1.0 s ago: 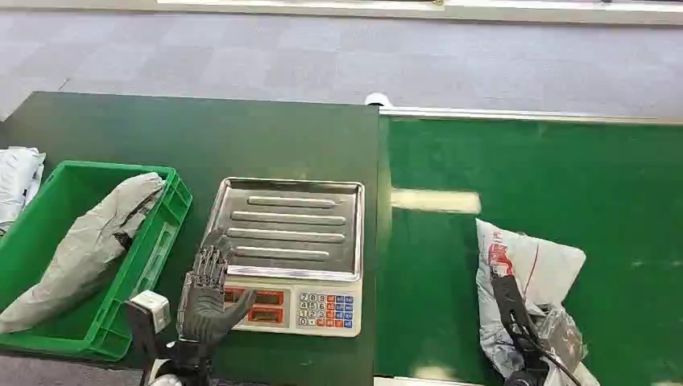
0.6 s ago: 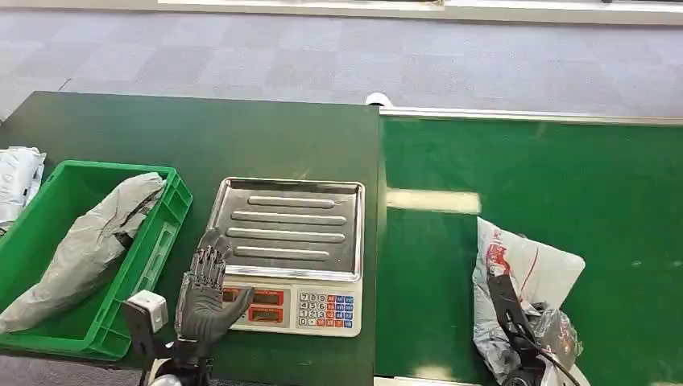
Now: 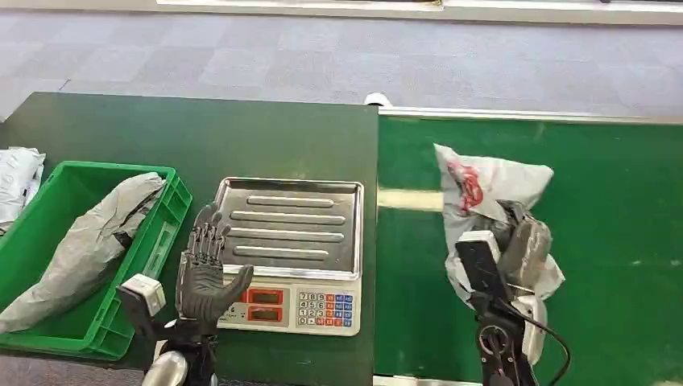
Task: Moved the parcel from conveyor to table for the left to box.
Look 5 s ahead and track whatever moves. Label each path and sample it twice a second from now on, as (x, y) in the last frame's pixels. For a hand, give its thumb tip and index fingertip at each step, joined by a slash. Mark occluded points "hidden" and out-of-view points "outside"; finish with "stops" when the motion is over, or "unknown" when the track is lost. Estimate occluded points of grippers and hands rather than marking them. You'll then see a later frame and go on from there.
grey plastic parcel with red print: (497, 228) (308, 231) (279, 250) (289, 241) (308, 230) (309, 234) (311, 237) (311, 237) (310, 235) (310, 232) (253, 220)
left robot hand: (249, 268)/(218, 213) (223, 242)/(186, 194) (181, 230)/(133, 190) (146, 239)/(90, 202) (149, 241)/(95, 202) (195, 246)/(147, 189) (243, 251)/(209, 179) (299, 253)/(310, 183) (316, 249)/(328, 194) (322, 243)/(326, 206) (262, 224)/(251, 194)
right robot hand: (488, 225)/(506, 203) (306, 228)/(306, 196) (268, 244)/(263, 215) (305, 219)/(309, 190) (337, 208)/(361, 162) (358, 211)/(409, 149) (380, 216)/(459, 141) (407, 228)/(516, 151) (414, 229)/(531, 154) (416, 228)/(537, 154) (417, 238)/(528, 168)

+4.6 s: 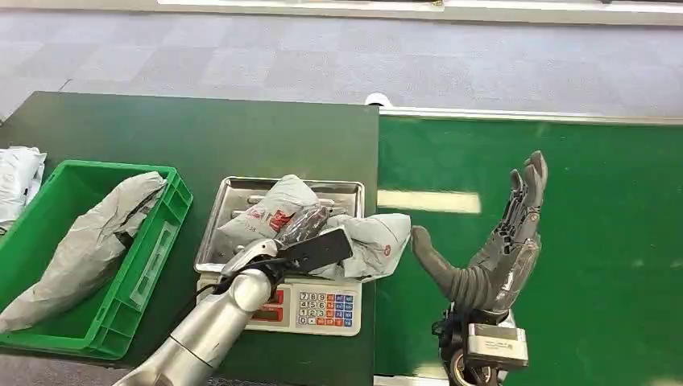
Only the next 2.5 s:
grey plastic parcel with red print: (309, 231) (238, 217) (167, 203) (116, 198) (93, 225) (78, 244)
left robot hand: (323, 242)/(326, 209) (247, 220)/(232, 190) (171, 198)/(139, 171) (118, 187)/(79, 162) (111, 208)/(79, 180) (100, 219)/(64, 196)
right robot hand: (416, 228)/(538, 154) (417, 240)/(526, 172) (417, 252)/(513, 190) (416, 259)/(503, 202) (414, 260)/(496, 204) (412, 261)/(493, 206)

